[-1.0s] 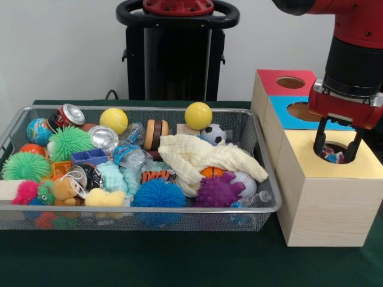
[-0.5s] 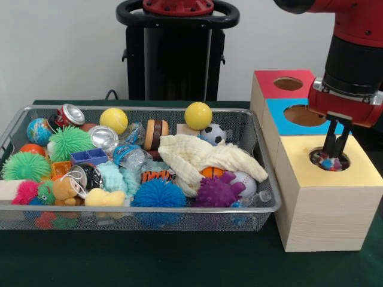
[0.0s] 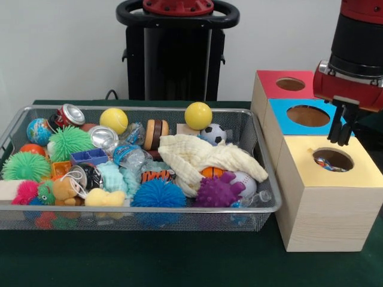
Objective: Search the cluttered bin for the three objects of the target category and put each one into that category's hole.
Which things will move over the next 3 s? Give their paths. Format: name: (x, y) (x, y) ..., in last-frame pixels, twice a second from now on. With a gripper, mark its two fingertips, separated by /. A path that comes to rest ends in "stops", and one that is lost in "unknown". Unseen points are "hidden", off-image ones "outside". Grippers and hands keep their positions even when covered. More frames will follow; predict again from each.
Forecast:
gripper: (334, 138)/(334, 138) (333, 135)/(333, 135) (330, 128)/(330, 128) (332, 123)/(332, 123) (338, 114)/(338, 114) (353, 104)/(353, 104) (365, 96)/(365, 96)

